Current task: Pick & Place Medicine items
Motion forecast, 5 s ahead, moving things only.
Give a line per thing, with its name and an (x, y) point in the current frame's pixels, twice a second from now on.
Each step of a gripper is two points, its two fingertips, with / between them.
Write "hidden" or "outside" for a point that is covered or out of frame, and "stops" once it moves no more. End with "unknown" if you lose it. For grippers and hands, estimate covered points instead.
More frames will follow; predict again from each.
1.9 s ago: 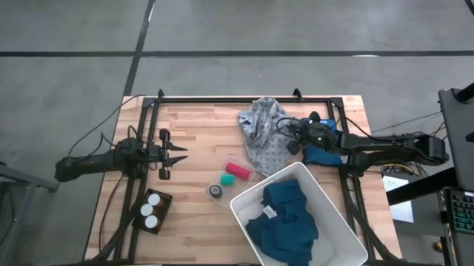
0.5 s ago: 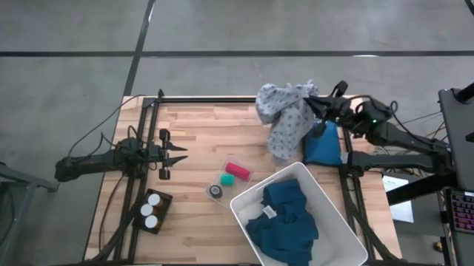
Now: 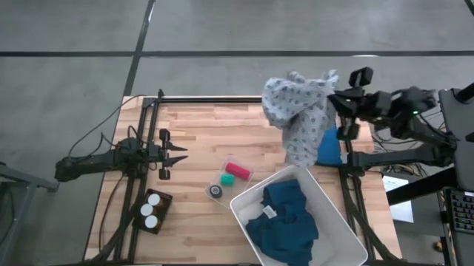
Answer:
gray patterned cloth: (301, 112) (308, 131) (302, 169) (294, 189) (285, 194) (276, 198) (272, 200) stops
robot's right gripper: (326, 91)/(326, 91) (344, 91)/(344, 91) (332, 142)/(332, 142) (300, 179)/(300, 179) (281, 194)/(281, 194) (286, 190)/(286, 190) (289, 189)/(289, 189) (288, 191)/(288, 191) (289, 196)/(289, 196) (288, 202)/(288, 202) (291, 207)/(291, 207)

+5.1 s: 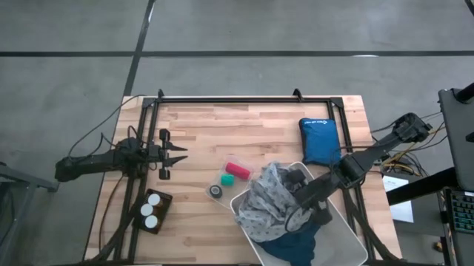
gray patterned cloth: (273, 202) (273, 202) (274, 202) (275, 202) (276, 202) (276, 202) (276, 202) (279, 208) (283, 215) (287, 218) (290, 217)
dark teal garment: (285, 225) (285, 225) (285, 225) (285, 225) (285, 225) (285, 225) (285, 225) (287, 225) (289, 226) (292, 225) (296, 224)
robot's right gripper: (292, 208)/(291, 208) (292, 216)/(289, 209) (293, 219)/(287, 206) (308, 214)/(299, 201) (310, 190)/(303, 175) (291, 168)/(293, 152) (273, 149)/(277, 135) (264, 169)/(264, 156) (281, 200)/(277, 186) (294, 222)/(287, 209) (291, 221)/(285, 208)

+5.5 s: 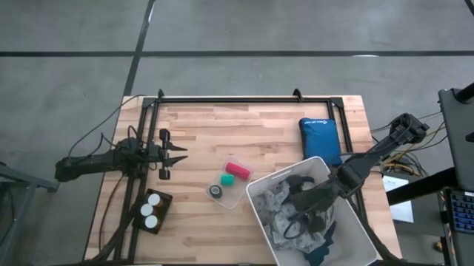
robot's right gripper: (288, 219)/(283, 205) (285, 214)/(279, 200) (284, 206)/(279, 190) (292, 179)/(291, 165) (294, 159)/(294, 156) (296, 148)/(296, 148) (305, 128)/(305, 128) (318, 120)/(318, 120) (320, 125)/(320, 125) (324, 117)/(324, 117) (323, 116)/(323, 116)

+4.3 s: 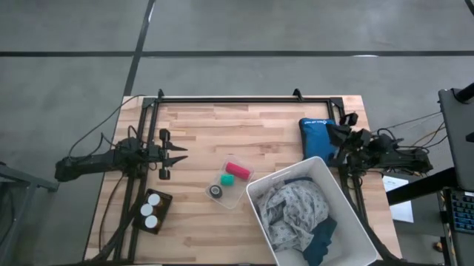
robot's right gripper: (324, 123)/(324, 123) (320, 120)/(320, 120) (328, 111)/(328, 111) (320, 117)/(320, 117) (311, 125)/(311, 125) (302, 134)/(302, 134) stops

